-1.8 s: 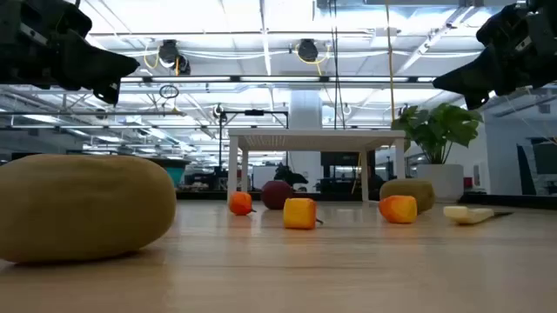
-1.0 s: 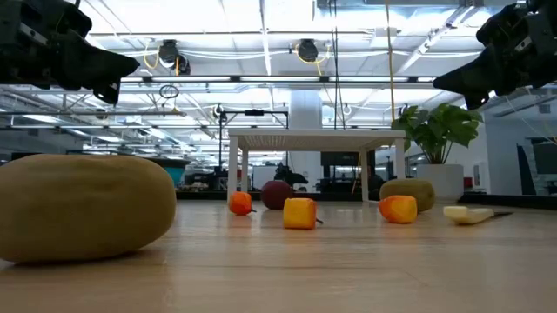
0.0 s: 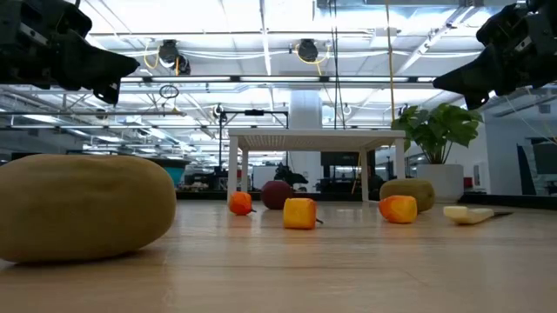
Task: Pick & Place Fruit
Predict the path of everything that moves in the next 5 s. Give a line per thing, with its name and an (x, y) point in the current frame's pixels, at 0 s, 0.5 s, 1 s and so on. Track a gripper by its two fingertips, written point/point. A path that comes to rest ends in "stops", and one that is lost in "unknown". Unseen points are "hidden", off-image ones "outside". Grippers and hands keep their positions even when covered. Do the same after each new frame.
robot's left gripper: (137, 65)/(135, 63) (137, 65)/(135, 63) (137, 65)/(135, 63) (139, 57)/(137, 55) (146, 13)/(145, 11) (199, 16)/(199, 14) (201, 51)/(203, 49) (162, 82)/(165, 81) (129, 97)/(133, 96) (100, 121)/(104, 121) (68, 136)/(102, 140)

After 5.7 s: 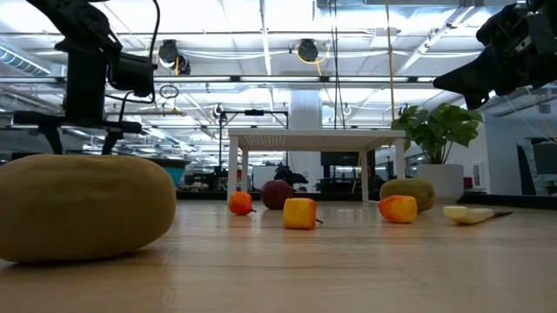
blue collapsible bowl: (142, 176) (143, 176) (144, 177) (144, 175) (146, 151) (169, 102) (199, 66) (226, 59) (244, 71) (262, 82) (274, 90)
robot's left gripper: (60, 172)/(97, 173) (83, 189)/(108, 186) (94, 186)/(95, 186) (99, 182)/(99, 182) (110, 156)/(110, 156) (149, 115)/(149, 115) (177, 86)/(177, 86) (213, 72)/(213, 72) (243, 77)/(243, 77) (242, 97)/(242, 97) (242, 109)/(242, 109)

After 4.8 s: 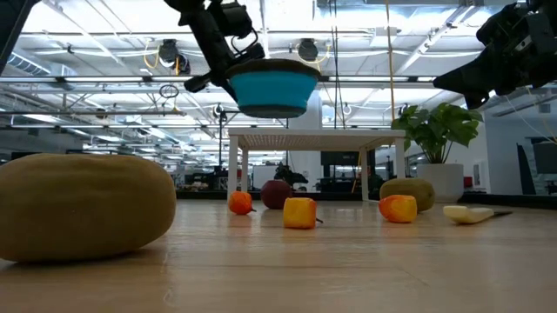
blue collapsible bowl: (273, 89) (275, 91) (277, 94) (279, 96) (279, 98) (279, 99) stops
robot's left gripper: (243, 106)/(243, 106) (242, 109)/(242, 109) (244, 108)/(244, 108) (249, 112)/(249, 112) (249, 116)/(249, 116) (249, 117)/(249, 117) (250, 117)/(250, 117) (250, 116)/(250, 116) (250, 117)/(250, 116) (246, 119)/(253, 115) (239, 116)/(254, 108)

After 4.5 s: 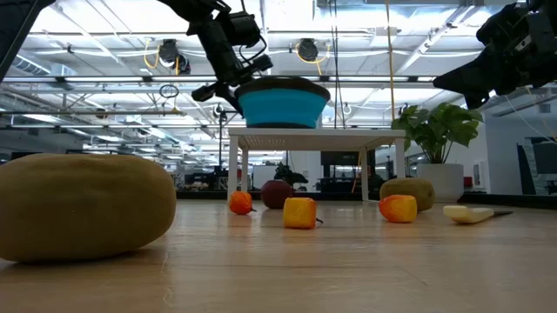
robot's left gripper: (246, 119)/(253, 115) (239, 116)/(254, 108) (219, 86)/(237, 74) (192, 65)/(209, 55) (199, 72)/(200, 71) (197, 81)/(198, 81) (188, 77)/(189, 77) (175, 71)/(175, 70) (156, 76)/(156, 75) (143, 76)/(143, 76) (139, 78)/(139, 78)
robot's right gripper: (436, 90)/(436, 91) (436, 90)/(436, 91) (436, 90)/(436, 91) (436, 90)/(436, 91) (436, 90)/(436, 91) (436, 90)/(436, 91) (436, 90)/(436, 91) (436, 72)/(436, 72) (425, 52)/(425, 52) (423, 31)/(423, 31) (470, 34)/(470, 34)

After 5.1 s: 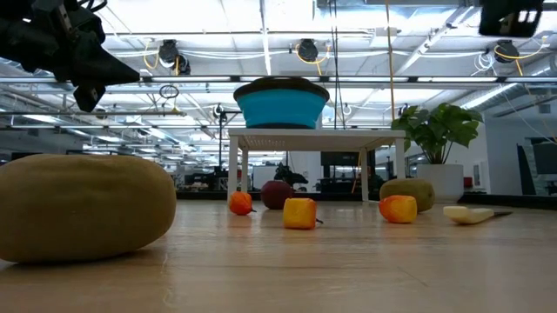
robot's left gripper: (139, 79)/(139, 78) (139, 78)/(139, 77) (131, 56)/(131, 56) (121, 57)/(121, 57) stops
robot's right gripper: (485, 29)/(485, 29) outside outside outside outside outside outside outside outside outside outside

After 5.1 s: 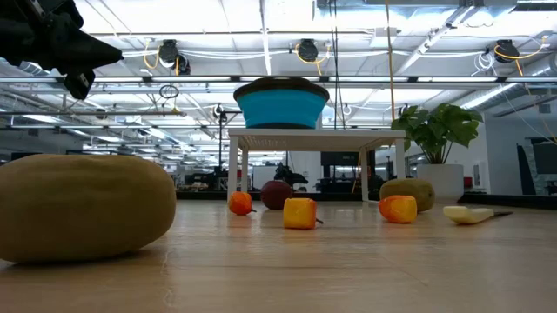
red-yellow mango: hidden hidden hidden hidden hidden hidden (462, 23) (390, 12) (331, 11) (312, 22) (303, 23)
robot's left gripper: (122, 57)/(121, 55) (122, 57)/(121, 55) (122, 57)/(121, 55) (123, 58)/(122, 56) (123, 58)/(122, 56) (123, 58)/(122, 56) (123, 58)/(122, 56) (123, 57)/(122, 55) (129, 25)/(126, 19) (168, 21)/outside outside
robot's right gripper: outside outside outside outside outside outside (555, 64)/outside outside/(368, 29) (311, 13)/(324, 41) (301, 29)/(314, 43) (296, 30)/(306, 40)

